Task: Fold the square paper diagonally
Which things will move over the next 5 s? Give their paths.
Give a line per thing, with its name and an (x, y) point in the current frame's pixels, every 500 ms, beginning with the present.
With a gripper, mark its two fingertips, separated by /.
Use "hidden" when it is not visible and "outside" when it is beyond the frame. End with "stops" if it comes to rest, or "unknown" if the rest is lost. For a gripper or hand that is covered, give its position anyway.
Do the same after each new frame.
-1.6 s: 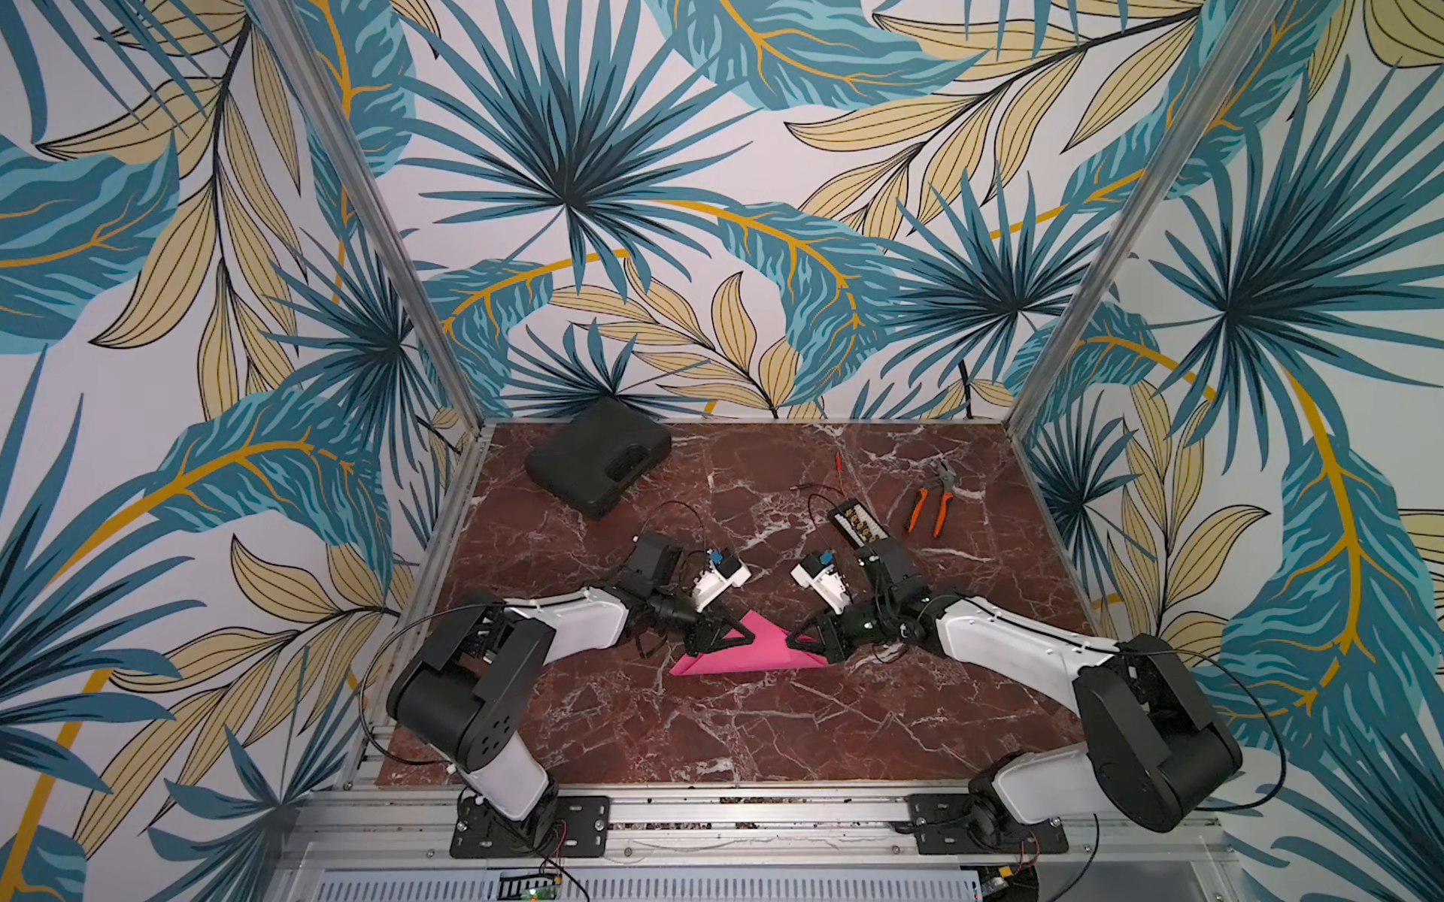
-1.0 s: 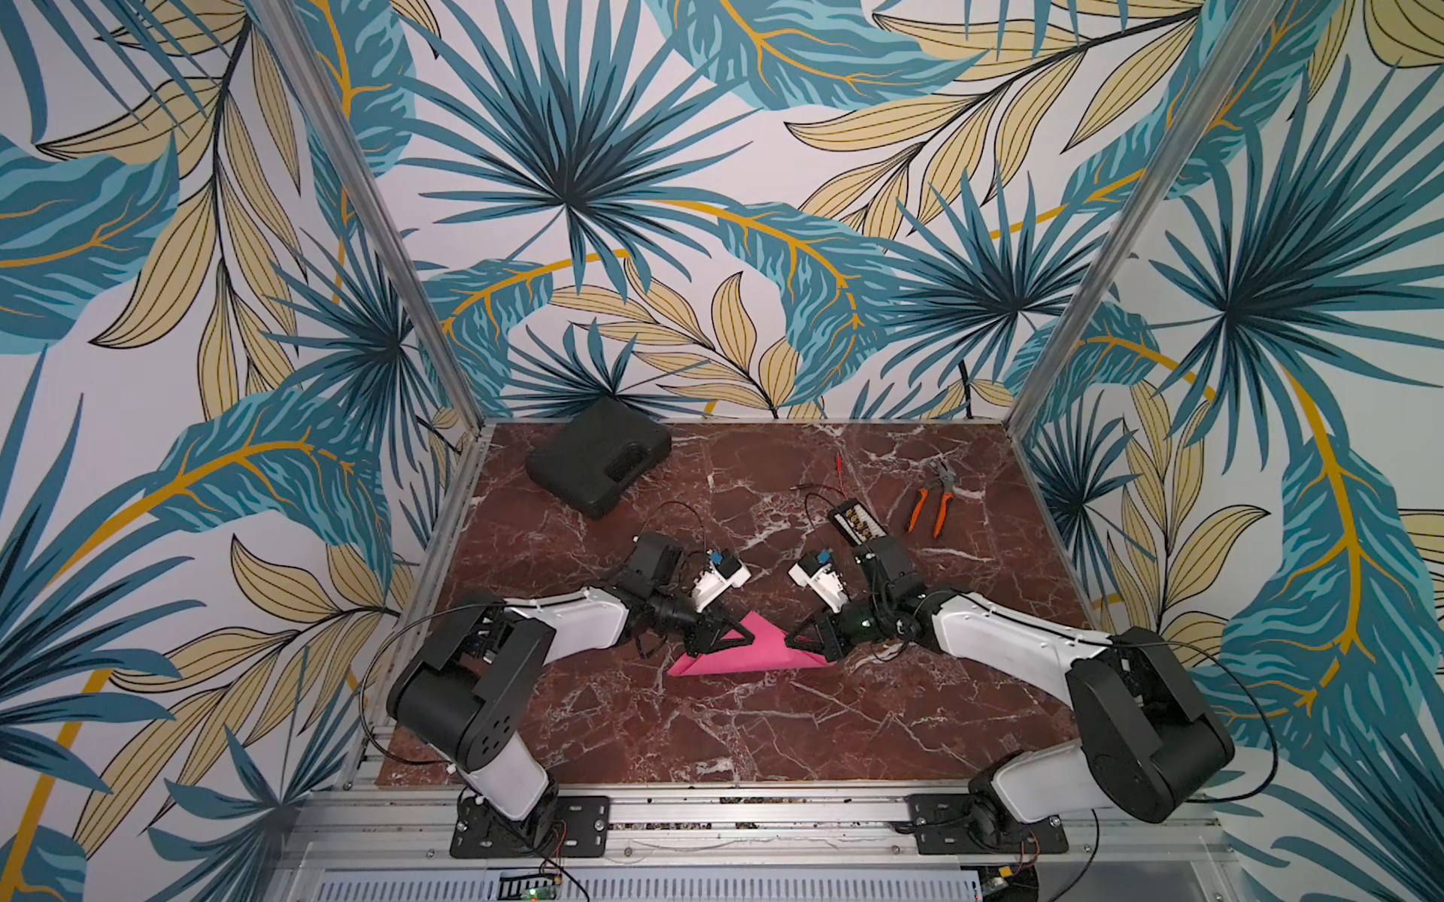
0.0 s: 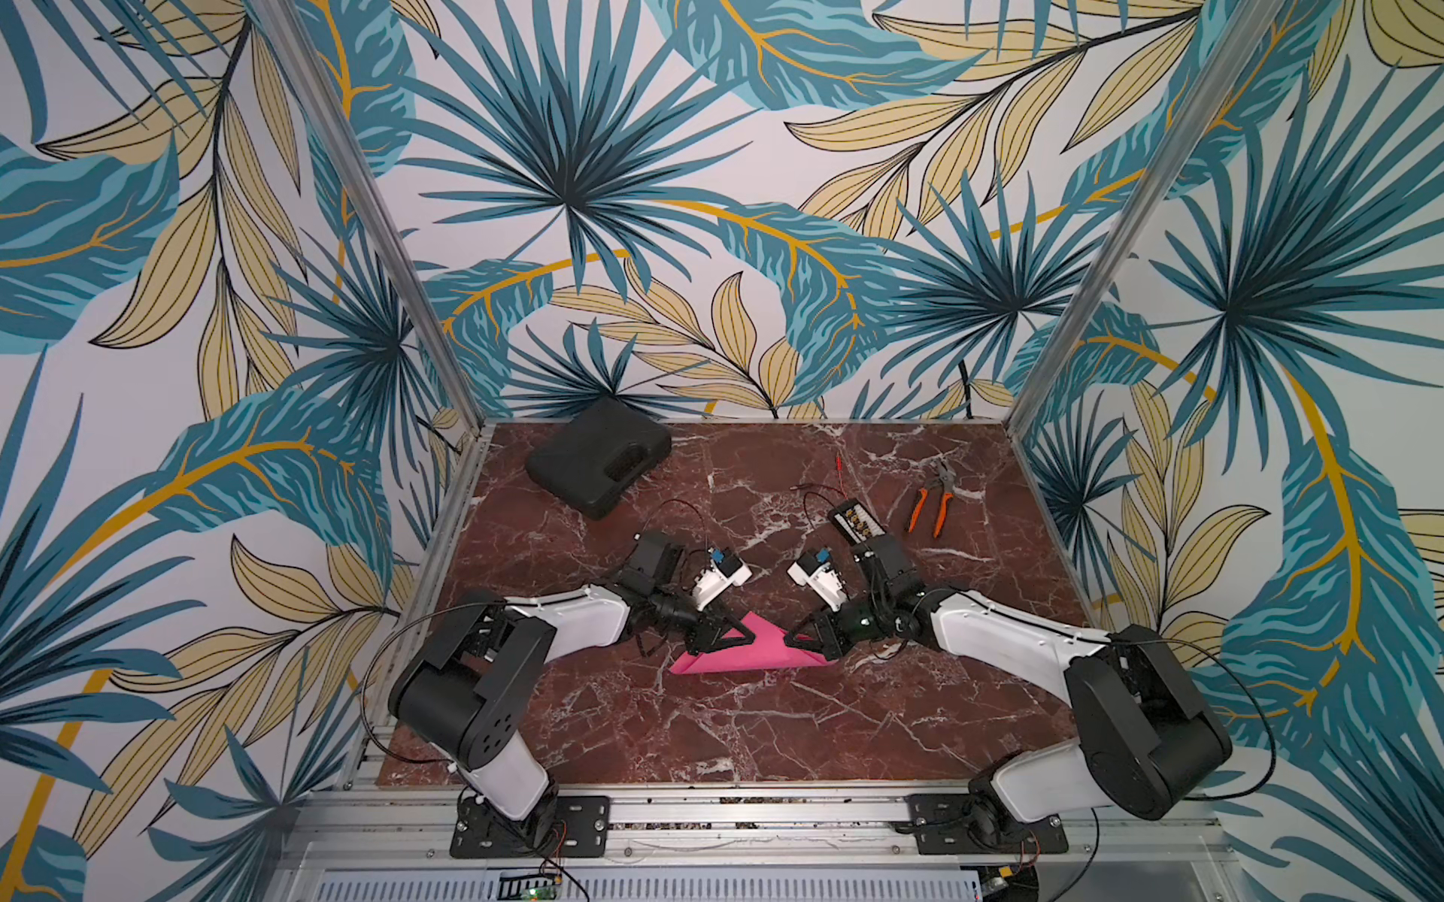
pink paper sheet: (749, 649) (749, 649) (751, 651) (758, 639) (773, 612) (769, 595) stops
left gripper: (756, 636)/(754, 640) (756, 636)/(754, 640) (756, 636)/(754, 640) (763, 623)/(760, 630) (778, 596)/(776, 603) (766, 581)/(764, 588) (761, 580)/(758, 586) stops
right gripper: (783, 640)/(785, 647) (783, 640)/(785, 647) (781, 636)/(784, 643) (800, 608)/(804, 617) (823, 587)/(827, 596) (786, 582)/(791, 589) (758, 582)/(764, 589) (764, 589)/(768, 599) (778, 601)/(781, 612) stops

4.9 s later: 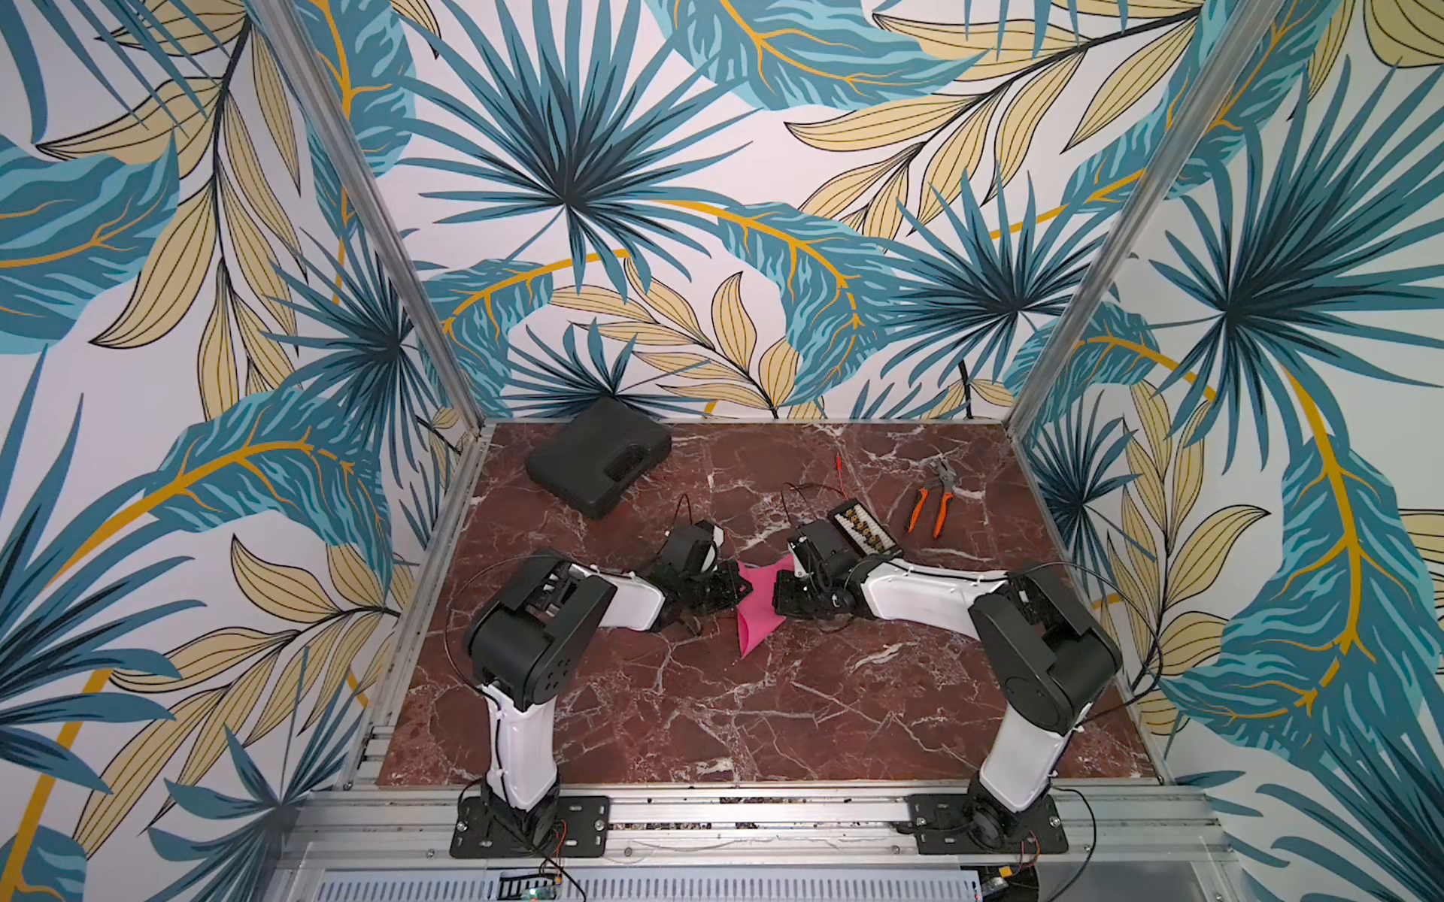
right gripper: (774, 600)/(776, 611) (786, 589)/(788, 599) (775, 585)/(779, 594) (766, 588)/(770, 597) (777, 572)/(781, 581) (788, 565)/(792, 574) (797, 557)/(801, 566) (803, 552)/(808, 561) (784, 575)/(788, 584) (765, 597)/(769, 606) (765, 598)/(769, 607)

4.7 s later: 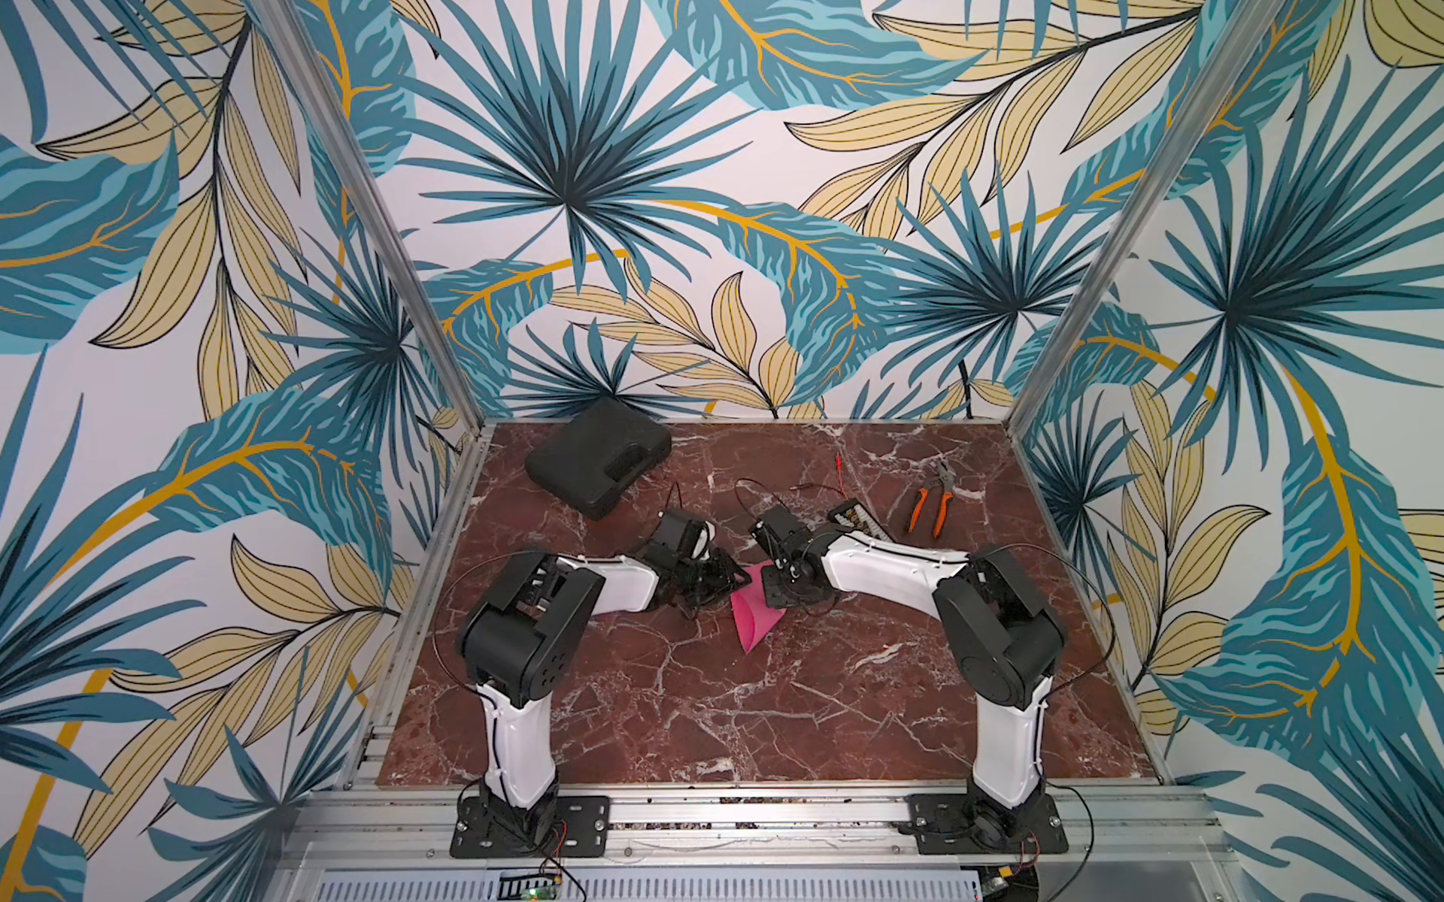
right gripper: (765, 598)/(769, 607) (765, 598)/(769, 607) (765, 598)/(769, 607) (772, 592)/(777, 601) (767, 585)/(771, 594) (759, 585)/(763, 594) (760, 593)/(765, 602) (765, 611)/(769, 620) (767, 623)/(772, 632) (767, 636)/(772, 645) (766, 648)/(772, 657)

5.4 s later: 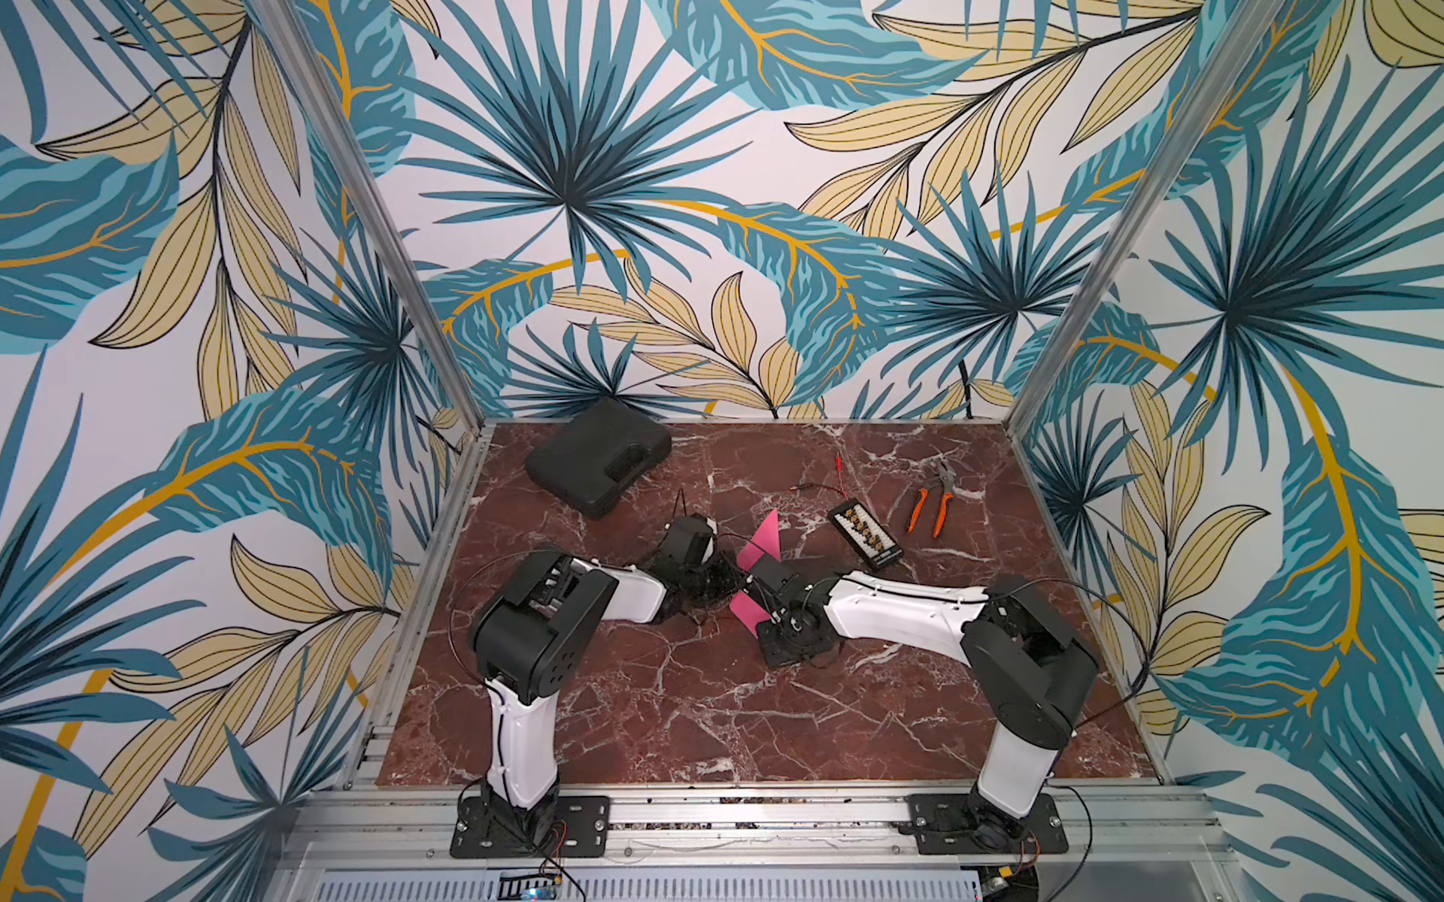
left gripper: (749, 575)/(745, 582) (744, 573)/(739, 580) (742, 575)/(738, 582) (742, 575)/(738, 582) (743, 574)/(739, 580) (717, 556)/(719, 561) (607, 508)/(631, 509) (537, 539)/(569, 539) (543, 539)/(574, 541) (539, 545)/(570, 548) (547, 554)/(577, 556)
right gripper: (765, 658)/(772, 667) (771, 650)/(778, 659) (766, 616)/(773, 625) (772, 630)/(778, 639) (786, 642)/(793, 651) (830, 624)/(841, 632) (913, 538)/(939, 539) (941, 548)/(973, 548) stops

